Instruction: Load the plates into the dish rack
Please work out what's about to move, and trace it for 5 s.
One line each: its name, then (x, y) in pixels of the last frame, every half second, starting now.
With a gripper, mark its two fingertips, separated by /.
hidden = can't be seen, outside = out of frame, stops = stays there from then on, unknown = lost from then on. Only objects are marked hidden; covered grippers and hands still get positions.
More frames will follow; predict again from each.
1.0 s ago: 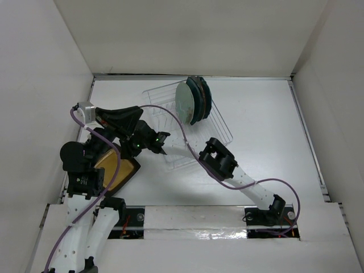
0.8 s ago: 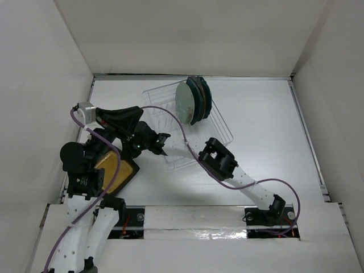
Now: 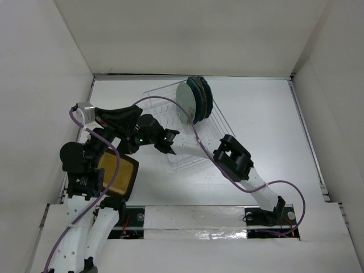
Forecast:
square yellow plate with dark rim: (115, 174) (117, 168) (116, 177) (117, 179) (117, 179) (117, 178) (116, 178) (113, 175) (116, 168) (120, 162) (122, 149)
robot's left gripper: (138, 105)/(141, 107) (136, 104)/(139, 106) (136, 103)/(139, 106) (137, 104)/(140, 106) (137, 105)/(140, 106) (136, 105)/(140, 106) (136, 105)/(140, 106) (132, 102)/(135, 103) (128, 100)/(132, 102) (129, 101)/(133, 102) (128, 99)/(132, 99)
robot's right gripper: (115, 153)/(115, 153) (113, 148)/(113, 148) (119, 158)/(119, 158) (122, 161)/(124, 160) (123, 167)/(127, 164) (127, 169)/(128, 168) (124, 169)/(125, 168) (120, 165)/(120, 164) (119, 152)/(119, 152) (123, 144)/(123, 144) (128, 130)/(129, 130)

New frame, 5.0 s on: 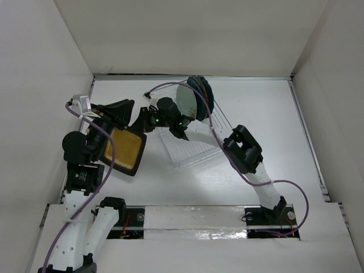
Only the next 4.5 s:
square yellow plate with dark rim: (122, 149) (130, 132) (154, 103) (181, 90) (187, 96) (185, 96) (179, 99) (172, 105) stops
robot's left gripper: (128, 99)/(132, 99) (130, 99)/(134, 99) (132, 99)/(135, 99) (133, 99)/(137, 99) (135, 100)/(138, 100) (135, 100)/(138, 101) (135, 101)/(139, 101) (135, 101)/(139, 102) (133, 101)/(140, 102) (131, 101)/(144, 102)
robot's right gripper: (128, 130)/(129, 130) (138, 110)/(138, 110) (167, 86)/(168, 86) (195, 76)/(195, 76) (197, 81)/(198, 81) (193, 80)/(193, 80) (182, 84)/(182, 84) (171, 95)/(171, 95) (160, 100)/(176, 93) (191, 98)/(210, 95)

